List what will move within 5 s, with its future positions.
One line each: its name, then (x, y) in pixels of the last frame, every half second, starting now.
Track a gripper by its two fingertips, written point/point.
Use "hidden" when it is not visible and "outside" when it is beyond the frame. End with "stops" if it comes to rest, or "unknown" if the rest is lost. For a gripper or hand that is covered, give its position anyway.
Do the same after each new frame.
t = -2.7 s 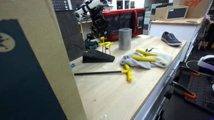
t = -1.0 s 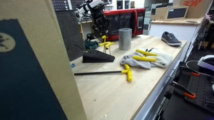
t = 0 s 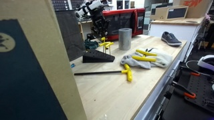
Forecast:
yellow T-handle hex key: (104, 43) (104, 44) (104, 44) (104, 44) (106, 43) stops
black wedge-shaped tool stand: (98, 57) (98, 57) (98, 57) (98, 56) (101, 55) (103, 54) stops
gripper: (106, 39)/(104, 40) (106, 39)/(104, 40) (106, 39)/(104, 40) (106, 40)/(104, 40) (109, 39)/(107, 40) (113, 39)/(109, 40) (117, 36)/(108, 36) (119, 31)/(107, 33) (122, 30)/(108, 33) (123, 31)/(112, 36) (120, 34)/(112, 41)

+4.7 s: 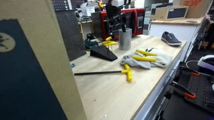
gripper: (124, 33)/(114, 39) (118, 35)/(109, 41) (115, 36)/(106, 41) (116, 29)/(105, 32) (124, 33)/(113, 36) (120, 43)/(116, 44) (117, 47)/(117, 47) (114, 45)/(114, 45) (109, 46)/(109, 46) (104, 47)/(104, 47) (101, 48)/(100, 48)

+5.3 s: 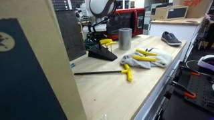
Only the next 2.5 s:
gripper: (100, 48)/(100, 48) (100, 49)/(100, 49) (96, 49)/(96, 49) (101, 37)/(96, 37) (113, 20)/(102, 24) (120, 11)/(111, 15)

